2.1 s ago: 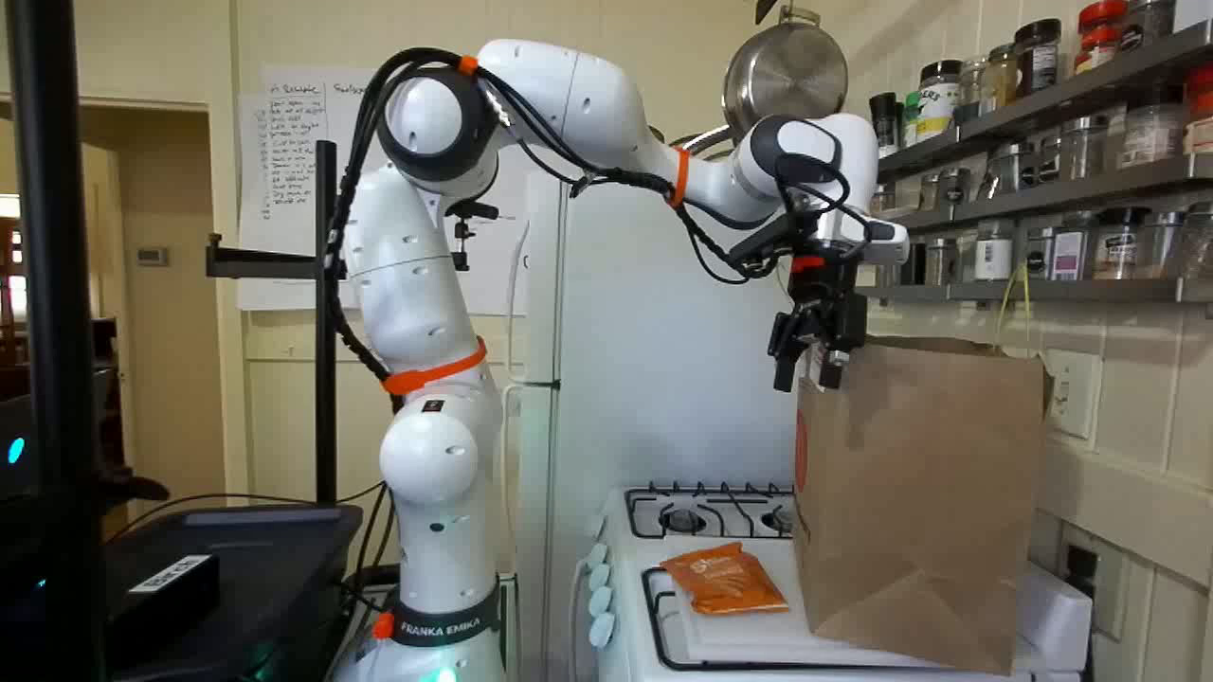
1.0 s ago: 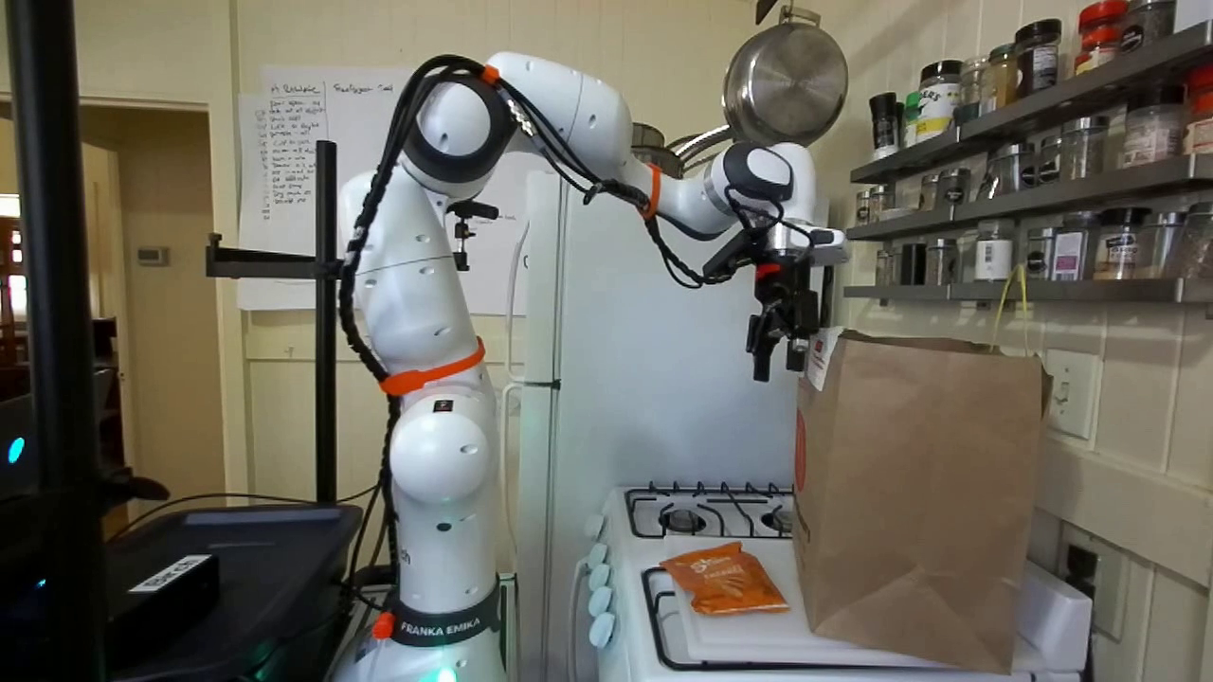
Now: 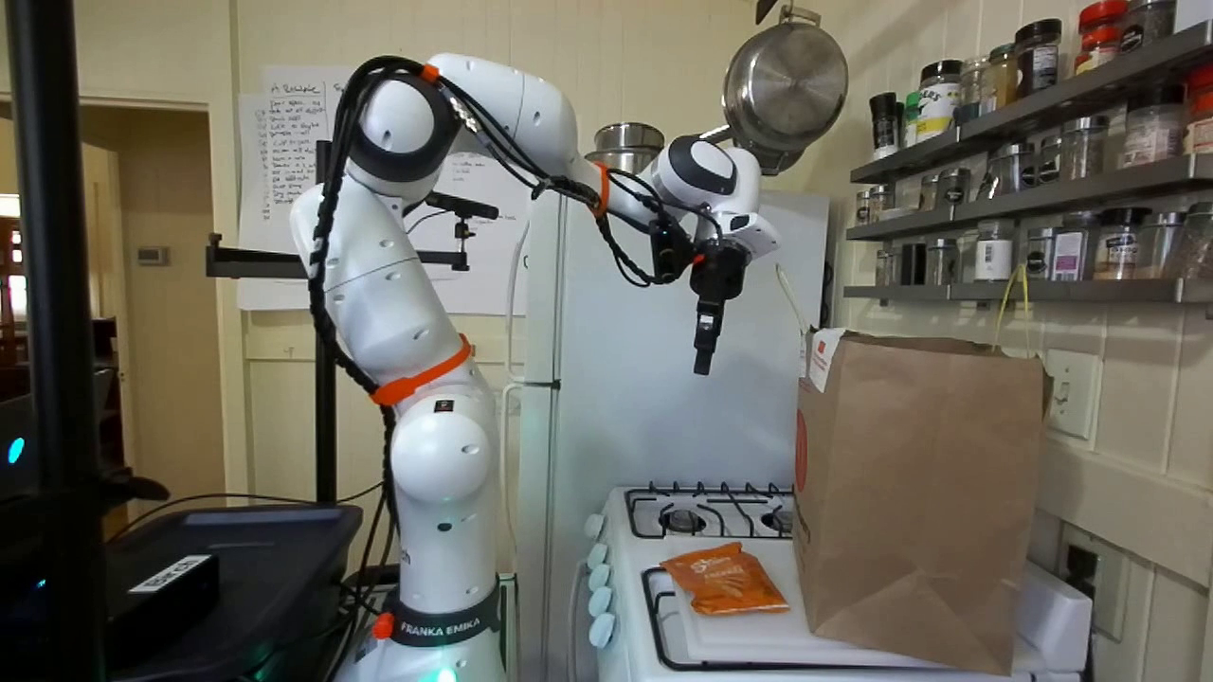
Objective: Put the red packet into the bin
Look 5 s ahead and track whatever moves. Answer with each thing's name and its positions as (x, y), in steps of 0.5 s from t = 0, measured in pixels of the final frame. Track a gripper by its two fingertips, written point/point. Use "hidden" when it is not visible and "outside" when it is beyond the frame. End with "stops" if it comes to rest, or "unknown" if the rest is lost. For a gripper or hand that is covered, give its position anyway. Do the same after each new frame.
gripper: (704, 349)/(703, 374) (709, 350)/(707, 375) (728, 384)/(724, 396) (731, 420)/(728, 418) (731, 423)/(728, 421) (706, 467)/(706, 462) (704, 508)/(706, 495) (707, 524)/(710, 508) (710, 532)/(713, 515) (735, 549)/(733, 525) (726, 577)/(722, 550)

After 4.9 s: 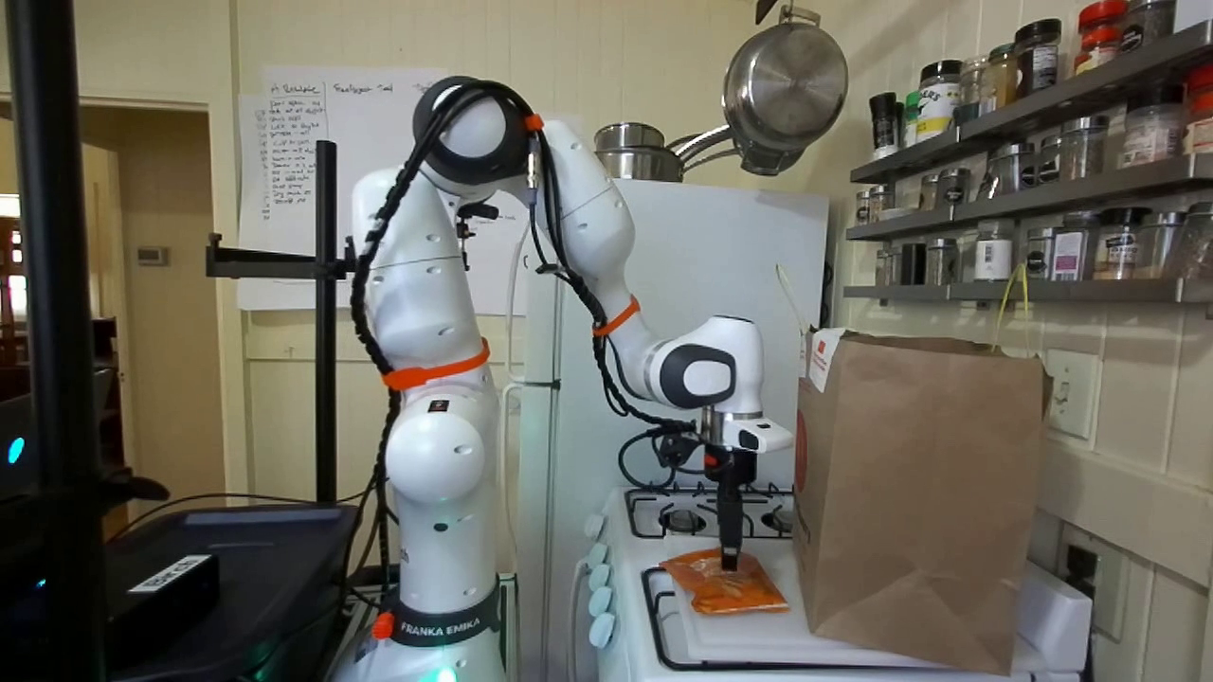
orange-red snack packet: (724, 580) (722, 580) (720, 580) (723, 583) (745, 597) (759, 618) (770, 655) (777, 678) hidden hidden hidden
gripper: (730, 569)/(726, 543) (716, 594)/(712, 574) (717, 588)/(717, 585) (713, 586)/(713, 586) (738, 591)/(738, 591) (754, 631)/(754, 631) (757, 643)/(757, 643) outside outside outside outside

